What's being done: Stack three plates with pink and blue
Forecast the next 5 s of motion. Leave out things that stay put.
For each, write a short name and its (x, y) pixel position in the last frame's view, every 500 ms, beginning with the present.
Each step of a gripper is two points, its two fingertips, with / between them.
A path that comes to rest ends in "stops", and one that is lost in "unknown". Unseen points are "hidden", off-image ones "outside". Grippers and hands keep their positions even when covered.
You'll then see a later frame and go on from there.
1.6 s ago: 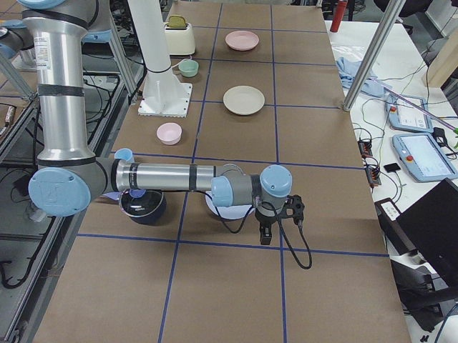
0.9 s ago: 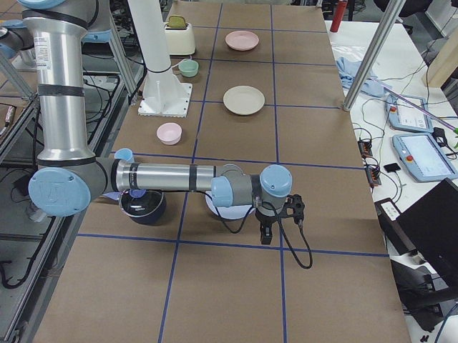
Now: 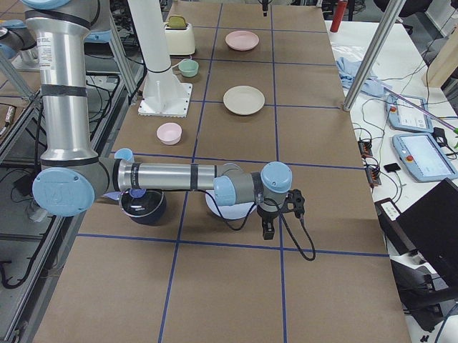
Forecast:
pink plate: (242, 40) (242, 40) (242, 40) (242, 40) (242, 40) (242, 40) (245, 41) (248, 44) (250, 60) (252, 76) (252, 89)
robot's left gripper: (263, 15)/(262, 20) (255, 26)/(253, 31) (248, 32)/(246, 36) (245, 34)/(242, 38) (243, 36)/(242, 38) (243, 37)/(242, 37) (242, 37)/(242, 37) (248, 37)/(248, 37) (254, 46)/(254, 46) (250, 68)/(250, 68) (242, 83)/(242, 83)
robot's right gripper: (263, 212)/(266, 235) (263, 210)/(266, 233) (263, 208)/(266, 231) (263, 207)/(267, 229) (264, 205)/(267, 228) stops

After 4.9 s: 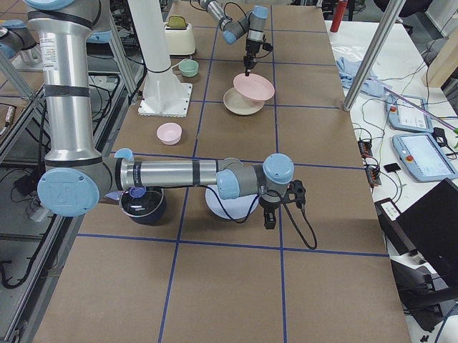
pink plate: (253, 87) (249, 92) (244, 97) stops
robot's left gripper: (244, 79)/(244, 79) (239, 87)/(239, 87) (237, 89)/(238, 90) (235, 88)/(235, 88) (236, 88)/(237, 88) (237, 88)/(237, 88) (236, 84)/(239, 88) (238, 75)/(241, 79) (246, 67)/(249, 70) (249, 63)/(250, 66) (249, 61)/(250, 65)
robot's right gripper: (265, 202)/(267, 225) (264, 202)/(267, 224) (264, 202)/(267, 225) (264, 202)/(266, 225) (264, 202)/(266, 225) (263, 202)/(266, 225) (263, 202)/(266, 225) (262, 196)/(264, 218) (255, 195)/(256, 215) (246, 202)/(247, 221) (243, 209)/(243, 225)

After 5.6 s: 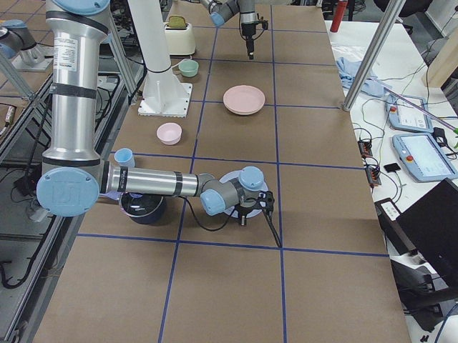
light blue plate: (242, 194) (244, 184) (260, 151) (269, 118) (262, 98) (257, 95) (251, 92) (246, 93) (245, 95) stops
robot's left gripper: (248, 59)/(249, 63) (248, 59)/(249, 63) (248, 58)/(249, 62) (256, 48)/(256, 53) (259, 41)/(258, 46) stops
robot's right gripper: (241, 217)/(240, 219) (241, 203)/(241, 205) (261, 172)/(261, 173) (267, 130)/(267, 131) (256, 108)/(256, 109) (245, 103)/(245, 104) (244, 102)/(244, 103) (241, 105)/(241, 106) (239, 106)/(239, 107) (239, 108)/(239, 108) (241, 103)/(238, 112)

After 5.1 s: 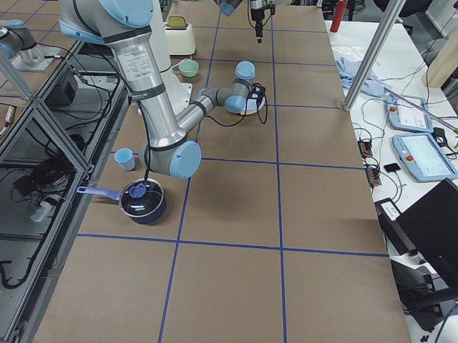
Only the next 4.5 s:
robot's left gripper: (259, 41)/(257, 46) (261, 38)/(259, 44) (268, 24)/(265, 30) (276, 7)/(272, 13) outside/(271, 4) outside/(267, 4) stops
robot's right gripper: (243, 101)/(240, 113) (257, 108)/(251, 123) (267, 135)/(264, 152) (268, 175)/(270, 195) (268, 196)/(272, 219) (268, 202)/(271, 226) (266, 206)/(267, 229) (265, 208)/(266, 231) stops

